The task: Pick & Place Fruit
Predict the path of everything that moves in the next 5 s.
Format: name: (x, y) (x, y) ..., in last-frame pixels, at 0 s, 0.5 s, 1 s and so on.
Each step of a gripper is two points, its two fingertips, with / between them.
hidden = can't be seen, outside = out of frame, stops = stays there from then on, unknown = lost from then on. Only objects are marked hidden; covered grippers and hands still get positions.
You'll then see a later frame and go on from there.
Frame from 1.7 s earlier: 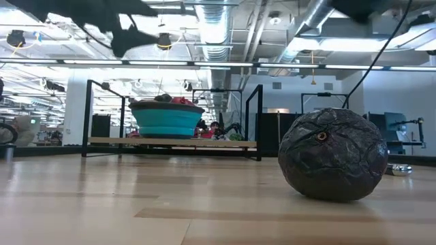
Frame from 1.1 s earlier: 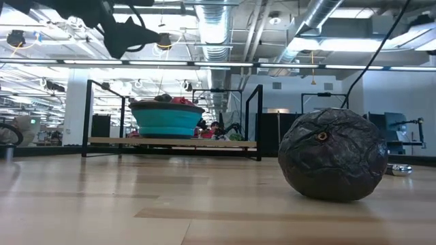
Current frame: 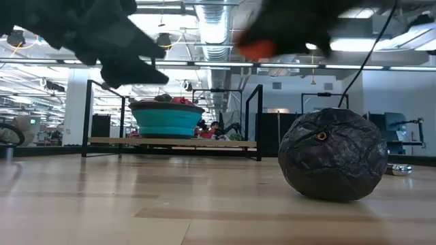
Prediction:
dark wrinkled avocado: (332, 154) (332, 154) (332, 154) (332, 154) (332, 154) (332, 154) (332, 154) (332, 154) (333, 154) (335, 154) (324, 119)
orange fruit: (255, 44) (205, 53) (186, 70) (190, 90) (192, 107) (192, 107) (192, 107) (192, 107) hidden hidden (192, 107)
robot's left gripper: (169, 78)/(165, 55) (162, 121)/(161, 109) (157, 125)/(158, 112) (159, 124)/(159, 109) (157, 120)/(157, 102) (183, 86)/(174, 65) (267, 37)/(244, 7) (318, 42)/(273, 27) (341, 66)/(288, 58) (364, 146)/(348, 156) (354, 149)/(346, 138)
robot's right gripper: (240, 50)/(250, 61) (170, 28)/(177, 36) (180, 91)/(189, 95) (182, 95)/(195, 100) (179, 65)/(191, 69) outside/(250, 10) outside/(352, 9) outside/(373, 13) (344, 9)/(347, 25) outside/(359, 4) outside

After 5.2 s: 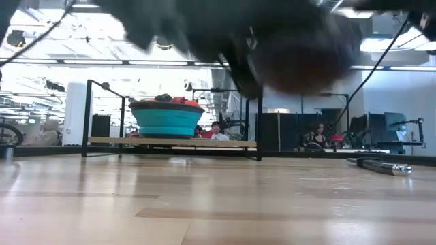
dark wrinkled avocado: (305, 52) (191, 7) (170, 54) (155, 86) (152, 90) (149, 91) (144, 92) stops
robot's left gripper: (334, 74)/(324, 24) (201, 18)/outside (164, 73)/(173, 65) (155, 89)/(166, 83) (166, 87)/(176, 80) (166, 83)/(175, 82) (164, 79)/(172, 82) (165, 77)/(174, 80) (164, 60)/(172, 60) (152, 12)/(147, 3) (93, 42)/(63, 21)
robot's right gripper: outside/(353, 9) (295, 76)/(303, 87) (230, 80)/(238, 90) (217, 65)/(225, 76) (214, 62)/(222, 74) (214, 61)/(222, 72) (214, 59)/(221, 71) (214, 56)/(222, 68) (214, 57)/(222, 69) (261, 35)/(267, 45) (378, 120)/(393, 121)

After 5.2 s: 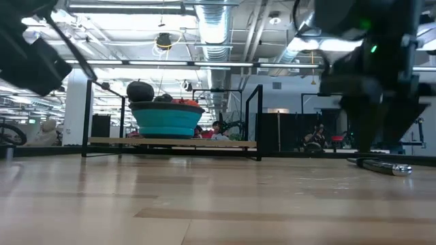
knife with black and silver handle: (381, 166) (371, 166) (340, 158) (285, 133) (229, 108) (220, 112) (219, 120) (219, 128) (219, 132) (221, 136) (222, 137)
robot's left gripper: (61, 82)/(27, 61) outside outside outside outside outside outside outside outside outside outside
robot's right gripper: (361, 151)/(386, 148) (376, 178)/(392, 173) (380, 169)/(388, 168) (258, 87)/(268, 92) (219, 93)/(226, 97) (197, 125)/(204, 127) (209, 125)/(217, 128) (214, 128)/(222, 130) (215, 128)/(224, 130) (215, 128)/(225, 130) (214, 125)/(228, 128)

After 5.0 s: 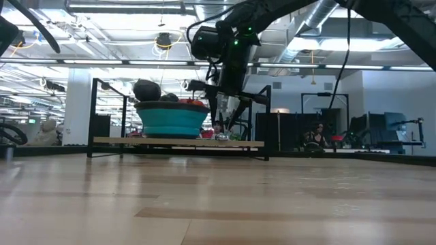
robot's left gripper: outside outside outside (102, 65)/(100, 55) (114, 100)/(114, 100) (115, 111)/(115, 111) (112, 119)/(112, 119) (118, 117)/(118, 117) (117, 114)/(117, 114) (122, 112)/(122, 112) (127, 83)/(127, 83)
robot's right gripper: (214, 126)/(228, 129) (211, 96)/(222, 100) outside outside (327, 58)/(327, 58) (292, 76)/(292, 76) (288, 77)/(288, 77) (277, 78)/(277, 78) (270, 81)/(270, 81) stops

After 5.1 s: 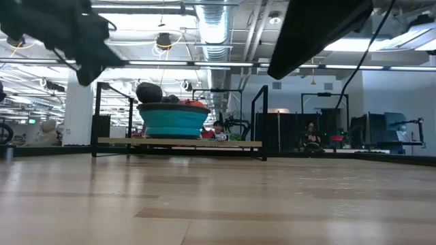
robot's left gripper: (124, 70)/(124, 70) outside (98, 10)/(98, 10) (111, 46)/(111, 46) (117, 52)/(117, 52) (121, 70)/(121, 70) (122, 79)/(122, 79) (122, 78)/(122, 78) stops
robot's right gripper: (272, 79)/(272, 79) (293, 56)/(293, 56) outside outside (294, 4)/(294, 4) (288, 25)/(288, 25) (276, 59)/(276, 59) (319, 37)/(319, 37) (358, 27)/(358, 27) (350, 45)/(350, 45) (358, 52)/(358, 52)

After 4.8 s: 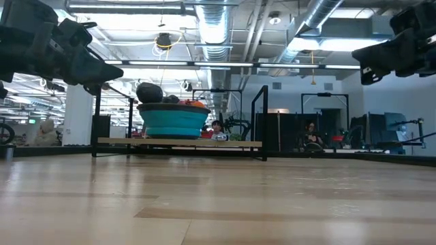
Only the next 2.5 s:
robot's left gripper: (123, 75)/(123, 75) (123, 75)/(123, 75) (123, 74)/(123, 74) (120, 61)/(120, 61) (114, 59)/(114, 59) (114, 60)/(114, 60)
robot's right gripper: (353, 55)/(353, 55) (362, 52)/(362, 52) stops

